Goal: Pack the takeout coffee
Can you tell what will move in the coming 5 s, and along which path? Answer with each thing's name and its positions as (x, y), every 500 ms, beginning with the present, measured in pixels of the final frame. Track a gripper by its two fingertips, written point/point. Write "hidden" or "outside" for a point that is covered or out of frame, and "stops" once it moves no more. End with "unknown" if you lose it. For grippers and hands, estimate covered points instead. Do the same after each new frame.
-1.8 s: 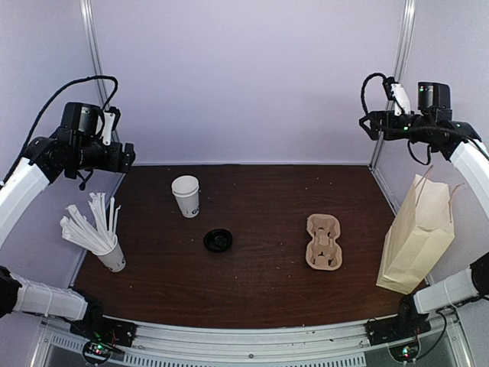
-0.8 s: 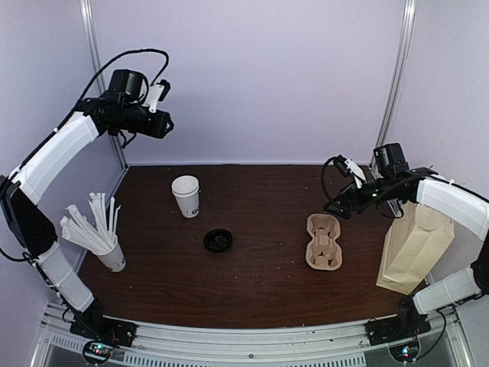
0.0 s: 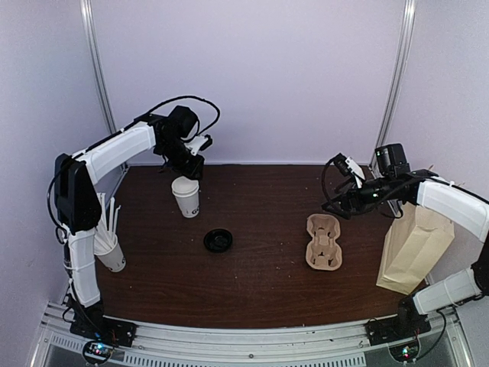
white paper cup: (186, 196) (186, 196) (186, 195) (186, 194) (216, 188) (249, 195) (260, 202) (263, 204) (259, 207) stops
white paper cup: (186, 198) (186, 198) (186, 198) (186, 196) (217, 191) (250, 198) (262, 205) (265, 207) (261, 209) stops
robot's left gripper: (195, 177)/(202, 179) (192, 183)/(201, 188) (194, 188)/(199, 190) (195, 188)/(196, 188) (215, 178)/(216, 178) (253, 193)/(254, 193) (263, 196)/(264, 196) (266, 193)/(267, 193) (263, 200)/(263, 200) stops
robot's right gripper: (323, 207)/(334, 192) (323, 207)/(334, 192) (323, 208)/(334, 192) (323, 208)/(334, 192) (320, 203)/(333, 193) (293, 190)/(308, 193) (272, 194)/(288, 198) (270, 189)/(284, 195) (268, 196)/(284, 203) (274, 210)/(293, 214) (271, 187)/(287, 190)

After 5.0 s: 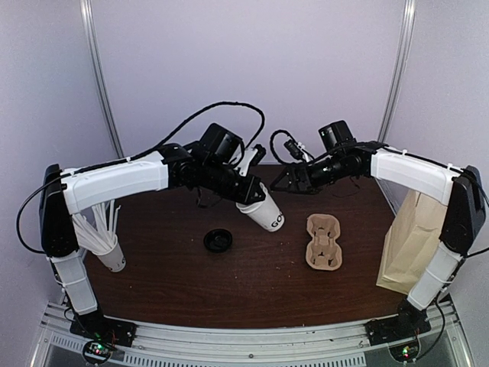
white paper cup: (260, 207) (259, 204) (254, 205) (256, 202) (256, 200) (244, 195) (233, 190) (211, 184) (192, 202) (213, 233) (234, 264)
white paper cup: (262, 209) (261, 207) (257, 207) (260, 205) (262, 203) (261, 206) (261, 208) (263, 215) (270, 211) (281, 185) (292, 160)
robot's left gripper: (264, 198)/(264, 199) (261, 193)/(261, 194) (250, 191)/(251, 191) (249, 189)/(249, 189) (250, 187)/(251, 187) (251, 189)/(252, 189) (237, 187)/(237, 187) (199, 143)/(199, 143) (190, 197)/(190, 197) (221, 246)/(222, 246) (240, 267)/(242, 269)
robot's right gripper: (271, 188)/(286, 191) (290, 214)/(291, 193) (287, 236)/(285, 208) (278, 239)/(278, 214) (277, 238)/(277, 216) (276, 235)/(276, 219) (270, 233)/(269, 217) (276, 247)/(275, 232) (285, 234)/(284, 220) (304, 191)/(304, 181) (305, 186)/(304, 176)

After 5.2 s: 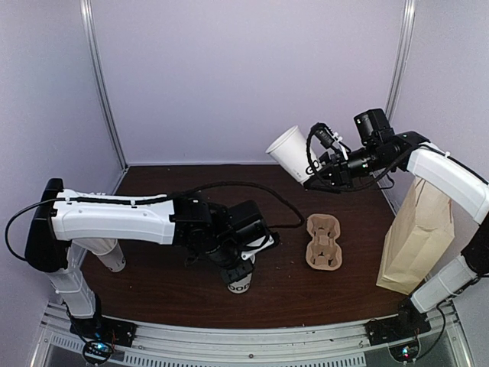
white paper cup: (294, 155) (293, 166) (288, 175) (286, 181) (280, 185) (189, 159) (177, 192) (178, 193) stops
robot's left gripper: (239, 261)/(246, 273) (234, 183)/(248, 207) (250, 152)/(262, 167) (273, 176)/(277, 182) (271, 177)/(271, 177) (195, 159)/(196, 160) (185, 188)/(186, 189) (185, 186)/(191, 190) (200, 180)/(207, 189) (210, 228)/(218, 239) (221, 236)/(226, 242)
robot's right gripper: (305, 185)/(304, 176) (304, 196)/(302, 186) (300, 216)/(296, 204) (300, 218)/(295, 205) (307, 220)/(299, 202) (323, 240)/(315, 217) (320, 243)/(313, 221) (319, 244)/(312, 222) (328, 246)/(324, 227) (328, 249)/(326, 230) (328, 252)/(327, 234)

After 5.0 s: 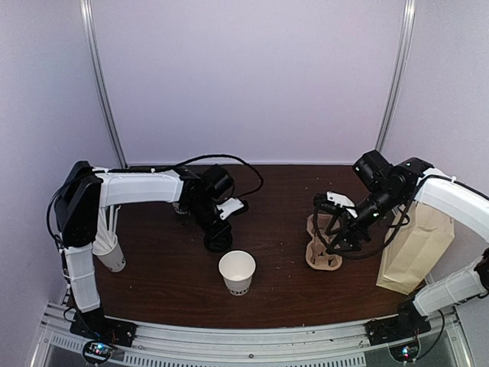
black plastic lid: (218, 240) (219, 240) (218, 230) (228, 151) (251, 140) (258, 138) (258, 138) (259, 138) (259, 138) (267, 156) (294, 197)
robot's left gripper: (222, 236)/(227, 242) (228, 245)/(231, 249) (225, 236)/(226, 238) (235, 156)/(236, 157) (254, 145)/(255, 146) (259, 141)/(259, 142) (259, 141)/(259, 142) (260, 139)/(260, 140) (261, 140)/(261, 140) (239, 162)/(243, 167) (203, 266)/(212, 284)
robot's right gripper: (328, 252)/(327, 235) (328, 253)/(327, 235) (328, 252)/(327, 235) (313, 204)/(312, 185) (285, 167)/(283, 149) (270, 144)/(266, 140) (267, 132)/(261, 133) (264, 132)/(259, 133) (261, 135)/(258, 135) (263, 153)/(263, 150) (295, 201)/(298, 186)

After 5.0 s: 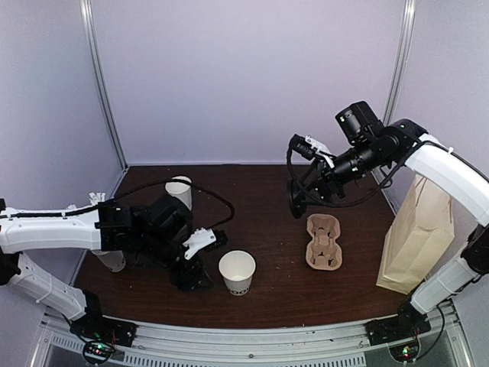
white paper cup: (237, 272) (238, 272) (245, 271) (258, 267) (256, 268) (251, 268) stops
black plastic lid: (296, 200) (298, 207) (300, 214) (302, 222) (291, 233) (271, 242) (260, 251) (251, 260) stops
robot's left gripper: (203, 267)/(211, 286) (213, 270)/(226, 296) (233, 270)/(242, 292) (251, 265)/(259, 287) (243, 260)/(254, 285) (214, 257)/(229, 283) (194, 251)/(214, 272) (187, 251)/(208, 271) (202, 239)/(225, 257) (221, 231)/(246, 241) (223, 245)/(243, 248)
robot's right gripper: (296, 202)/(299, 187) (299, 210)/(301, 194) (300, 216)/(302, 200) (302, 225)/(304, 208) (295, 236)/(295, 218) (268, 248)/(265, 228) (259, 259)/(256, 236) (255, 266)/(252, 241) (269, 252)/(266, 217) (294, 236)/(303, 221) (276, 250)/(281, 247)

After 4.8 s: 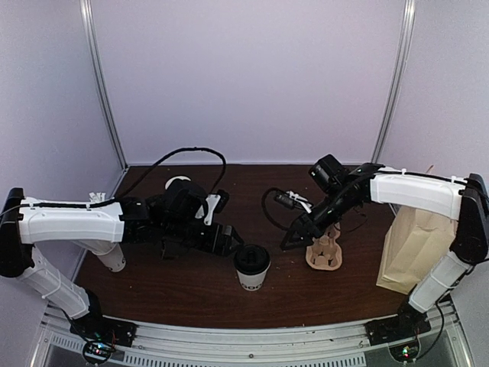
robot's left gripper: (221, 240)/(243, 245) (228, 251)/(245, 254) (234, 255)/(249, 257) (238, 255)/(252, 257) (239, 254)/(253, 255) (240, 255)/(251, 254) (239, 254)/(252, 254) (239, 235)/(253, 239) (233, 239)/(245, 241) (230, 244)/(240, 244) (233, 247)/(242, 246)
robot's right gripper: (282, 248)/(288, 242) (271, 252)/(276, 252) (268, 254)/(272, 255) (268, 255)/(271, 257) (269, 257)/(271, 258) (269, 258)/(271, 259) (269, 257)/(273, 260) (277, 245)/(283, 243) (281, 269)/(283, 267) (266, 275)/(270, 274) (262, 273)/(266, 272)

